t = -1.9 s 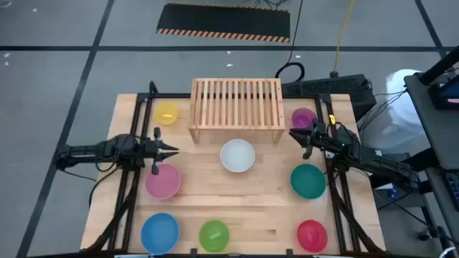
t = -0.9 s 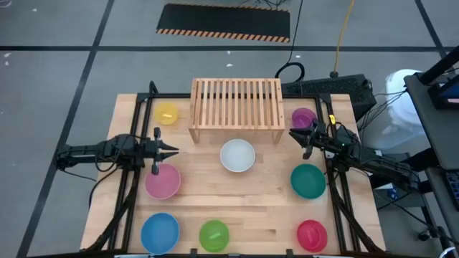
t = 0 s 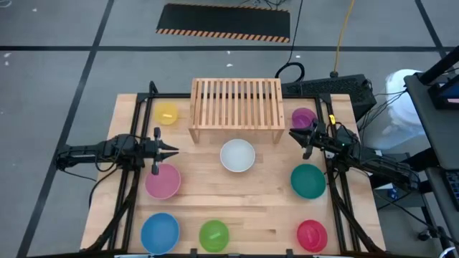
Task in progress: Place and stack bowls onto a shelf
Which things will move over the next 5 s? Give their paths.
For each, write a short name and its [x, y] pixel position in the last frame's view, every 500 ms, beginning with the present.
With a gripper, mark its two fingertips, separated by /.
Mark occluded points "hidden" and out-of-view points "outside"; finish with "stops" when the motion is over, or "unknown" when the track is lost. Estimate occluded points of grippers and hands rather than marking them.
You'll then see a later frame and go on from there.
robot's right gripper: [288, 134]/[289, 132] [290, 131]/[290, 129] [302, 125]/[303, 122] [320, 125]/[321, 122] [315, 131]/[316, 128] [305, 132]/[305, 128] [314, 148]/[315, 143] [318, 161]/[319, 157] [309, 163]/[310, 159] [308, 168]/[308, 164] [304, 169]/[305, 166]

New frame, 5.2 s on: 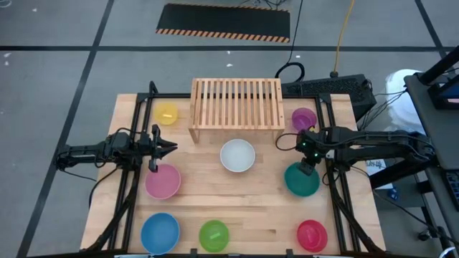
teal bowl: [302, 179] [293, 172] [285, 157] [276, 137] [260, 119] [242, 108] [226, 104] [223, 102] [223, 101] [221, 103] [220, 105]
robot's right gripper: [302, 167]/[303, 166] [297, 162]/[297, 162] [289, 144]/[289, 144] [281, 119]/[281, 119] [264, 100]/[264, 100] [247, 90]/[247, 90] [226, 86]/[226, 86] [224, 87]/[224, 87] [230, 89]/[230, 89] [229, 90]/[229, 89] [222, 91]/[222, 88]

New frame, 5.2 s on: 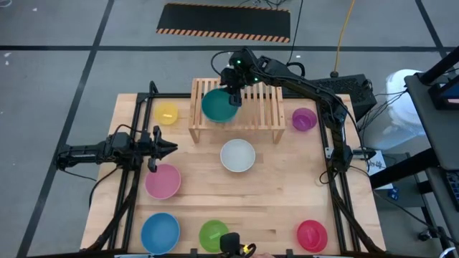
robot's right gripper: [220, 89]/[220, 85] [225, 82]/[225, 79] [249, 100]/[249, 100] [248, 115]/[248, 115] [239, 113]/[239, 113] [233, 110]/[233, 110] [236, 113]/[236, 113] [235, 114]/[235, 114] [232, 112]/[232, 112] [233, 110]/[233, 110] [259, 113]/[259, 113]

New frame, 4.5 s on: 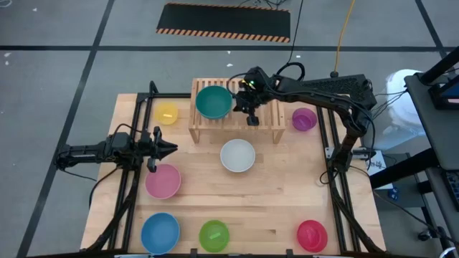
robot's left gripper: [178, 147]/[178, 150] [178, 146]/[177, 149] [169, 139]/[168, 141] [168, 138]/[167, 140] [168, 135]/[168, 135] [169, 145]/[169, 145] [171, 152]/[171, 152] [165, 156]/[166, 157] [167, 158]/[167, 158] [167, 158]/[168, 160] [161, 163]/[161, 166]
robot's right gripper: [233, 110]/[233, 110] [259, 113]/[259, 113] [268, 110]/[268, 110] [280, 110]/[280, 110] [281, 109]/[281, 109] [287, 107]/[287, 107] [288, 106]/[288, 106] [285, 103]/[285, 103] stops

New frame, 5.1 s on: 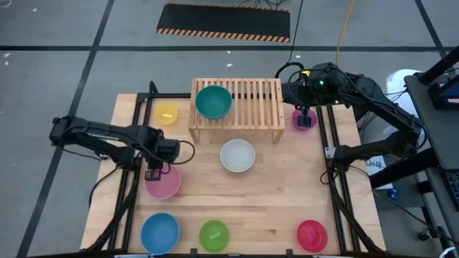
pink bowl: [163, 181] [163, 181] [163, 181] [163, 180] [163, 182] [170, 183] [177, 179] [180, 150] [186, 116] [198, 97] [206, 95]
robot's left gripper: [160, 164]/[160, 167] [162, 165]/[162, 168] [162, 164]/[162, 167] [162, 161]/[162, 164] [168, 166]/[168, 169] [171, 169]/[171, 170] [179, 165]/[179, 166] [168, 138]/[168, 139] [178, 96]/[179, 96] [192, 80]/[193, 81] [199, 82]/[199, 82]

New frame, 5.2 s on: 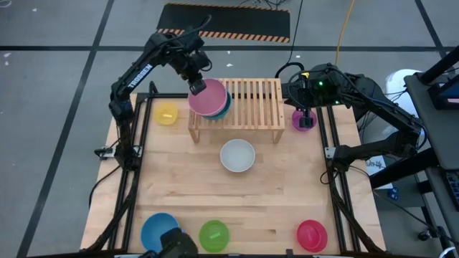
robot's left gripper: [202, 84]/[202, 84] [203, 84]/[203, 85] [205, 81]/[206, 83] [202, 71]/[203, 73] [184, 72]/[185, 74] [165, 75]/[166, 78] [155, 74]/[156, 77] stops
robot's right gripper: [285, 103]/[285, 103] [285, 103]/[285, 103] [285, 103]/[285, 103] [285, 103]/[285, 103] [288, 105]/[288, 105] [294, 105]/[294, 102] [309, 122]/[309, 118] [308, 132]/[309, 128] [297, 128]/[299, 125] [303, 109]/[307, 108] [303, 106]/[307, 106]

